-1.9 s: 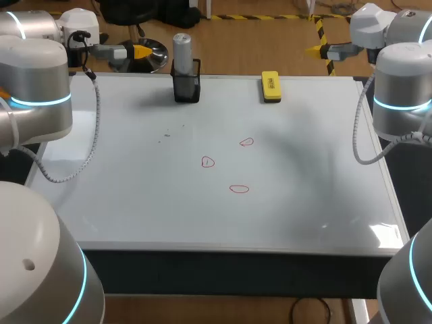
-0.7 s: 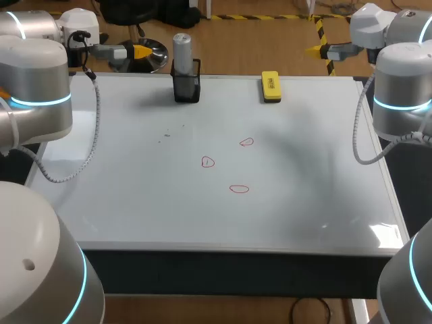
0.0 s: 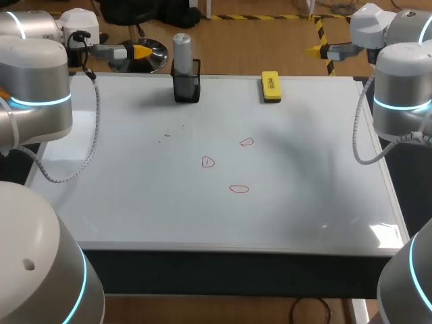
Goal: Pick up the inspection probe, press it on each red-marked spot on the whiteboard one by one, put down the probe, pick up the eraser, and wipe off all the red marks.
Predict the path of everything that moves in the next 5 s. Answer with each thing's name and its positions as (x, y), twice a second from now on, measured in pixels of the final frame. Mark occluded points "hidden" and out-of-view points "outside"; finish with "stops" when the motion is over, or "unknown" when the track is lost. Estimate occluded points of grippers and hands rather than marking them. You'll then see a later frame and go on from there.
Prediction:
silver cylindrical probe: (184, 66) (184, 66) (184, 66) (184, 66) (184, 66) (184, 66) (184, 66) (184, 66) (184, 65) (183, 59) (182, 43)
robot's left gripper: (127, 43) (132, 37) (145, 32) (160, 35) (172, 43) (180, 48) (187, 53) (192, 55) (192, 56) (191, 48) (189, 30)

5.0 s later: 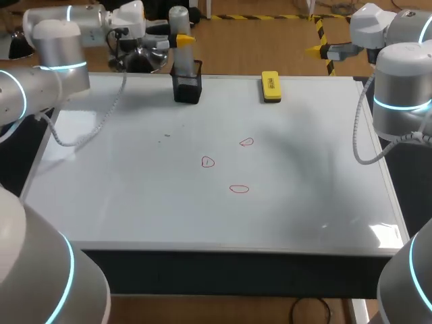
silver cylindrical probe: (182, 43) (165, 37) (148, 31) (131, 55) (120, 68) (122, 70) stops
robot's left gripper: (189, 30) (181, 13) (156, 18) (138, 41) (127, 56) stops
robot's right gripper: (327, 36) (327, 36) (327, 36) (327, 36) (327, 36) (327, 36) (325, 38) (305, 52) (292, 66) (286, 72) (289, 70)

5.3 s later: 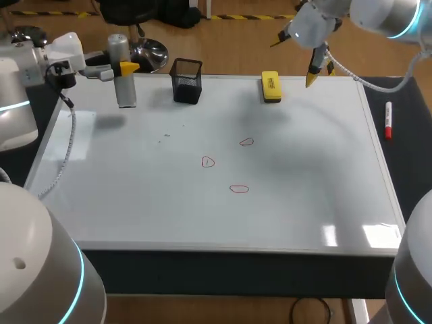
robot's right gripper: (290, 66) (291, 66) (287, 64) (276, 72) (272, 80) (265, 82) (268, 86) (274, 86) (273, 88) (272, 88) (274, 84)

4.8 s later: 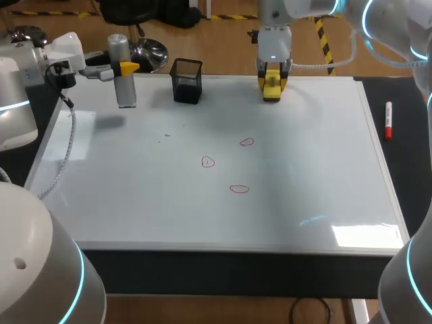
silver cylindrical probe: (123, 72) (123, 72) (123, 72) (123, 72) (123, 72) (123, 72) (123, 72) (123, 72) (123, 72) (123, 72) (132, 76)
yellow whiteboard eraser: (272, 86) (277, 80) (288, 79) (299, 85) (308, 97) (318, 107) (327, 107) (331, 100) stops
robot's left gripper: (129, 58) (129, 58) (129, 58) (129, 58) (129, 58) (129, 58) (129, 58) (129, 58) (129, 58) (129, 58) (139, 64)
robot's right gripper: (274, 86) (279, 80) (292, 76) (302, 86) (311, 97) (322, 109) (332, 107) (336, 100) stops

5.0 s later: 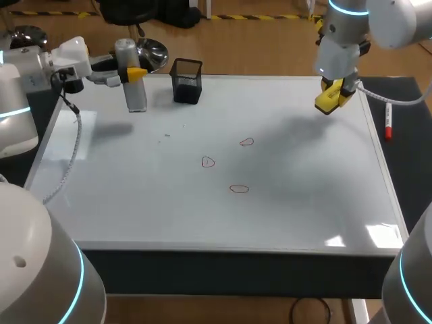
silver cylindrical probe: (132, 76) (155, 95) (179, 109) (195, 122) (201, 130) (202, 131) (202, 131) (199, 124) (178, 108) (147, 86) (138, 81)
robot's left gripper: (139, 64) (164, 83) (191, 101) (203, 113) (212, 119) (212, 122) (212, 123) (209, 114) (187, 96) (155, 74) (136, 62)

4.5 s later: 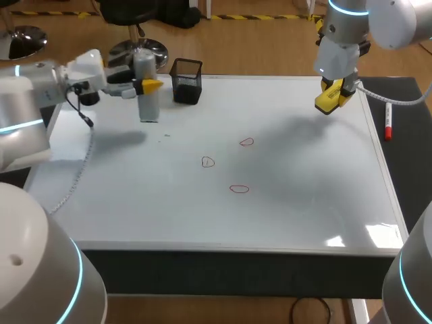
silver cylindrical probe: (147, 86) (138, 81) (129, 77) (126, 75) stops
yellow whiteboard eraser: (331, 97) (331, 97) (331, 97) (328, 97) (307, 103) (276, 113) (246, 124) (215, 134) (198, 146) (197, 155) (209, 157)
robot's left gripper: (155, 74) (136, 62) (132, 62) stops
robot's right gripper: (335, 97) (335, 97) (335, 97) (335, 97) (313, 104) (279, 111) (247, 122) (215, 132) (197, 149) (197, 157) (211, 159)

